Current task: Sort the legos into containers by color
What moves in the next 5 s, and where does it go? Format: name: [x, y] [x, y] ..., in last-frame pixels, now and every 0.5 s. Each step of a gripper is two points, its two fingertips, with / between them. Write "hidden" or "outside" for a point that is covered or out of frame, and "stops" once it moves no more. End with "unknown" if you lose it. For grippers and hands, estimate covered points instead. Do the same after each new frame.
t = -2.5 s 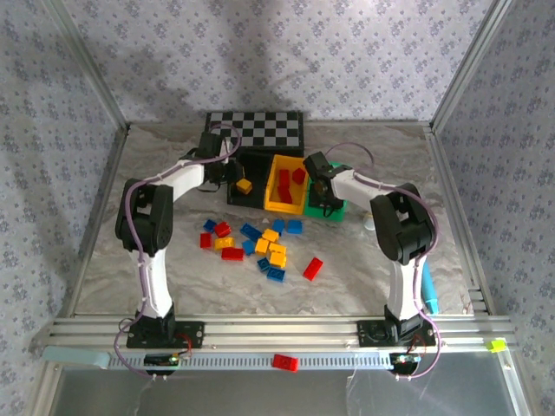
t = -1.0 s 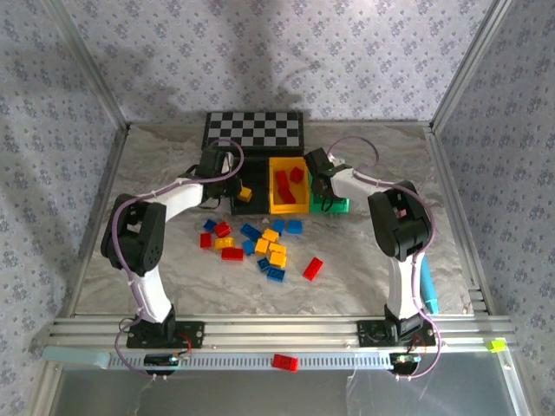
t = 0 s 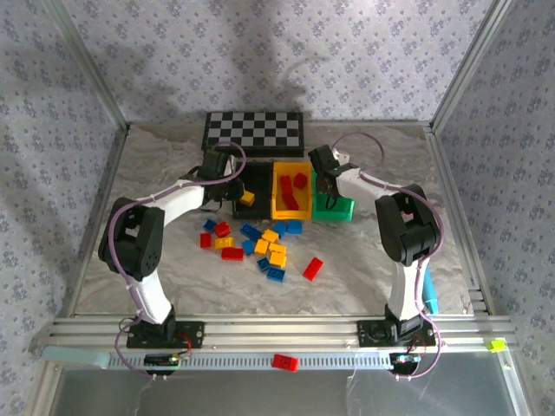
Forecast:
yellow lego brick: [247, 198] [246, 197] [247, 198] [246, 200] [245, 202] [245, 203] [250, 205] [253, 205] stops
yellow lego brick: hidden [323, 186] hidden hidden hidden hidden hidden hidden [262, 198] [260, 192] [259, 192]
pink toy microphone: hidden hidden hidden hidden hidden [370, 205] [371, 205] [375, 206] [384, 206] [388, 208] [390, 208]
robot's left gripper: [237, 191]/[241, 191] [236, 189]/[240, 189] [237, 191]/[240, 191] [237, 194]/[240, 193] [235, 195]/[238, 195] [234, 196]/[238, 195] [239, 198]/[243, 197] [234, 188]/[246, 187] [209, 202]/[223, 199] [194, 226]/[210, 222] [194, 221]/[209, 218]
robot's right gripper: [327, 183]/[341, 186] [322, 170]/[334, 177] [321, 172]/[329, 180] [324, 179]/[332, 188] [321, 180]/[327, 187] [322, 183]/[327, 188] [326, 180]/[331, 184] [296, 164]/[302, 167] [257, 184]/[271, 185] [260, 215]/[275, 211] [276, 281]/[290, 270]

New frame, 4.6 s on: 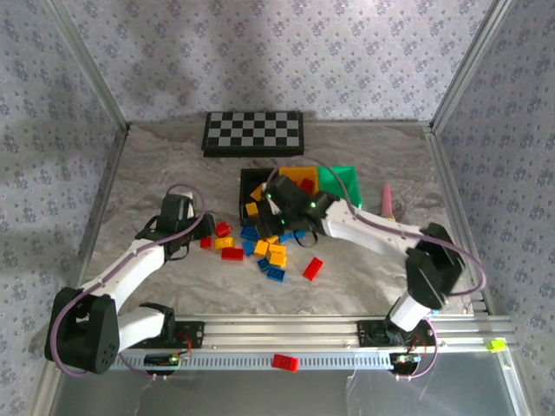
red lego brick: [312, 269] [312, 269] [312, 269] [312, 269] [312, 269] [312, 269] [312, 269] [301, 263] [295, 259] [293, 257] [298, 260]
blue lego brick: [276, 274] hidden hidden [314, 206] hidden hidden [343, 198] stops
robot's left gripper: [194, 226]/[210, 222] [193, 223]/[209, 220] [192, 221]/[207, 218] [193, 222]/[208, 219] [195, 222]/[210, 220] [197, 223]/[213, 221] [204, 226]/[220, 224] stops
robot's right gripper: [262, 228]/[277, 223] [274, 284]/[288, 272] [274, 279]/[281, 273] [303, 222]/[311, 220] [334, 205]/[343, 206] [321, 203]/[338, 204] [311, 266]/[332, 264] [297, 263]/[317, 266] [289, 257]/[308, 259] [290, 251]/[309, 254] [292, 251]/[302, 253]

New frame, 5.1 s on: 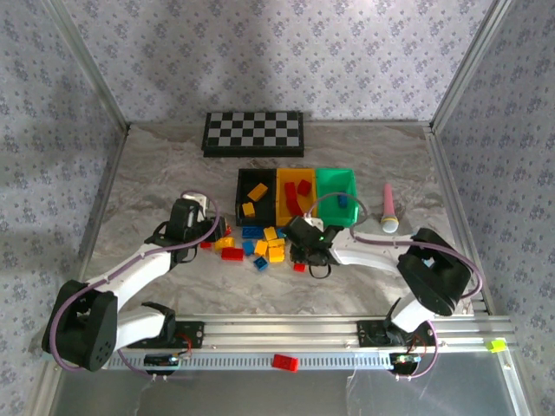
yellow lego brick: [258, 192] [258, 192] [258, 192] [258, 192] [258, 192] hidden [260, 205] stops
yellow lego brick: [276, 255] [276, 255] [276, 255] [276, 255] hidden hidden [253, 188] hidden hidden [261, 186] [261, 186]
yellow lego brick: [261, 248] [261, 248] [261, 248] [261, 248] [258, 248] [257, 248] hidden hidden hidden [254, 195] [255, 194]
red lego brick: [300, 261] [299, 239] [298, 216] [297, 194] [297, 194] hidden hidden hidden hidden [297, 194] [297, 194]
small blue lego brick: [261, 263] [261, 263] [261, 263] [261, 263] [246, 265] [240, 265] stops
robot's left gripper: [206, 223]/[222, 222] [206, 225]/[221, 224] [215, 235]/[231, 235] [220, 237]/[235, 235] [221, 234]/[236, 232] [230, 238]/[244, 237] [250, 245]/[265, 248] [257, 245]/[265, 247] [245, 207]/[252, 208] [237, 192]/[255, 193] [226, 212]/[244, 213]
robot's right gripper: [297, 253]/[306, 254] [299, 193]/[308, 195] [281, 202]/[300, 200] [268, 254]/[286, 249] [270, 256]/[280, 253] [254, 194]/[271, 191] [275, 208]/[295, 205] [300, 214]/[321, 212] [294, 235]/[314, 232] [274, 250]/[294, 244] [266, 247]/[285, 243]

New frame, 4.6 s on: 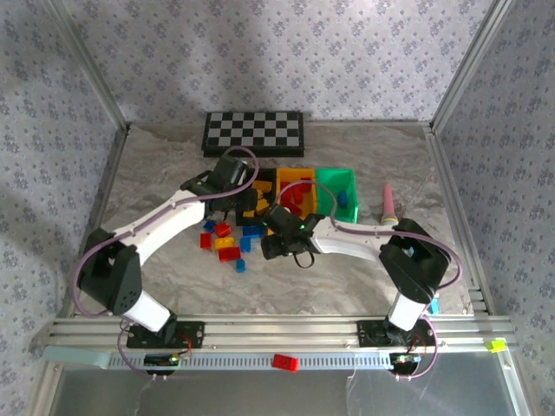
robot's left gripper: [233, 197]/[252, 199] [224, 216]/[242, 217] [218, 231]/[236, 232] [222, 244]/[241, 245] [245, 240]/[265, 244] [258, 232]/[276, 236] [263, 230]/[280, 233] [266, 231]/[283, 234] [269, 238]/[286, 242] [266, 242]/[282, 246] [268, 235]/[286, 239]
robot's right gripper: [269, 249]/[290, 244] [269, 247]/[284, 244] [265, 236]/[278, 233] [251, 193]/[270, 190] [278, 210]/[298, 207] [304, 219]/[325, 218] [307, 223]/[327, 222] [307, 222]/[327, 221] [311, 221]/[332, 221] [313, 222]/[334, 222] [312, 228]/[333, 228]

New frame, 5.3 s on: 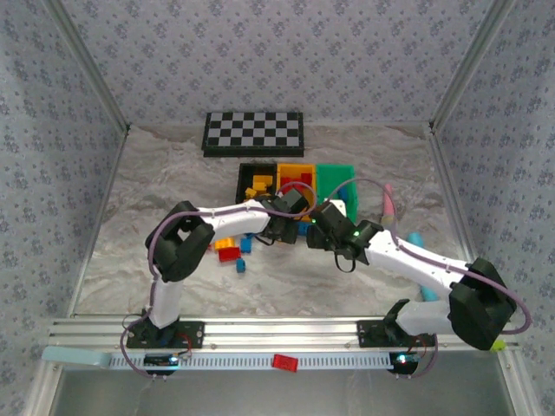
yellow lego brick: [283, 236] [283, 236] hidden hidden hidden [258, 205] [258, 205] [258, 205] [258, 205] [258, 205] hidden
robot's left gripper: [273, 232]/[289, 235] [274, 233]/[287, 236] [264, 219]/[277, 222] [244, 182]/[257, 183] [239, 183]/[259, 186] [227, 203]/[248, 206] [219, 224]/[239, 226] [220, 229]/[240, 229] [222, 229]/[242, 229] [222, 228]/[243, 229] [233, 230]/[253, 231]
robot's right gripper: [314, 235]/[334, 235] [320, 235]/[340, 236] [320, 234]/[341, 236] [315, 238]/[336, 239] [315, 240]/[336, 241] [306, 249]/[327, 248] [292, 257]/[313, 253] [307, 235]/[327, 235] [303, 226]/[322, 228] [310, 228]/[322, 229] [327, 206]/[339, 208]

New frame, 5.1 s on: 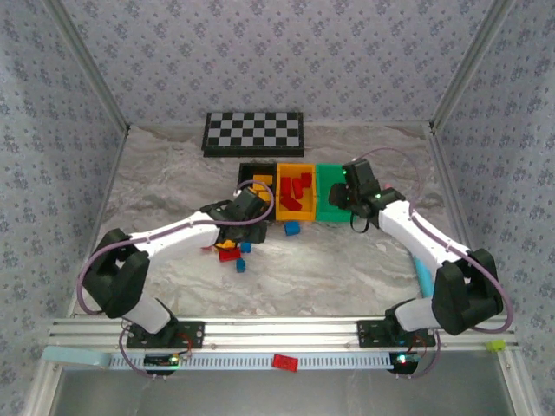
blue lego brick: [292, 228] [292, 228] hidden [292, 228] hidden hidden hidden hidden hidden hidden [330, 184]
robot's left gripper: [239, 229]/[259, 232] [258, 225]/[278, 228] [277, 223]/[299, 228] [280, 223]/[302, 227] [286, 226]/[299, 229] [292, 223]/[304, 226] [326, 186]/[338, 190] [325, 180]/[337, 184] [313, 185]/[336, 194] [261, 200]/[286, 206] [230, 221]/[255, 224]
robot's right gripper: [335, 195]/[349, 198] [331, 197]/[350, 200] [329, 220]/[349, 223] [336, 228]/[356, 231] [336, 229]/[355, 232] [342, 232]/[361, 236] [351, 234]/[371, 240] [349, 234]/[368, 240] [349, 234]/[368, 240] [335, 241]/[354, 243] [315, 231]/[335, 231]

